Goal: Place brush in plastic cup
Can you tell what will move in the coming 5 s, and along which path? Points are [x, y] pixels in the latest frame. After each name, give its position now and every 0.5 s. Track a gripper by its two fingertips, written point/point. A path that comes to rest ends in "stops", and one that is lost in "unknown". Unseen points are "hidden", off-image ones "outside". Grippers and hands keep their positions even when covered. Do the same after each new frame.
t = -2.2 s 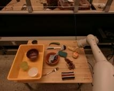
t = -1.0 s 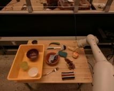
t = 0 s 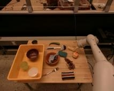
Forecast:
robot's right gripper: [73, 50]/[73, 42] [73, 50]/[73, 42] [72, 49]/[72, 41] [72, 49]/[72, 41] [69, 49]/[67, 41] [68, 48]/[64, 40] [63, 50]/[59, 43] [61, 50]/[57, 43] [60, 50]/[56, 43] [60, 50]/[57, 45] [60, 50]/[58, 46]

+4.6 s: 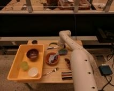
white dish brush with black bristles: [56, 47] [57, 49] [58, 49] [58, 46] [58, 44] [54, 43] [53, 42] [50, 44] [45, 46] [41, 49] [39, 50]
robot's right gripper: [60, 49]/[58, 45] [60, 50]/[58, 46] [60, 48]/[59, 47] [62, 45]/[62, 44] [62, 43]/[62, 42] [58, 42]/[58, 42] [57, 40]/[57, 40] [55, 41]/[55, 41] [51, 43]/[50, 42] [45, 44]/[45, 44] [42, 46]/[41, 45]

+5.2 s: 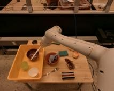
white dish brush with black bristles: [38, 50] [38, 50] [32, 48] [23, 48] [22, 50] [12, 56] [2, 64] [5, 67] [7, 69] [8, 69] [8, 69]
robot's right gripper: [42, 46]/[41, 45] [42, 46]/[41, 45] [35, 45]/[35, 44] [27, 44]/[26, 43] [27, 44]/[26, 44] [17, 51]/[16, 50] [6, 60]/[5, 59] [8, 64]/[7, 63] [10, 67]/[10, 66] [12, 66]/[11, 66] [12, 66]/[11, 65]

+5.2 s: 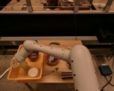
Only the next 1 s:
robot's right gripper: [12, 66]/[12, 66] [13, 66]/[12, 65] [17, 70]/[10, 62]

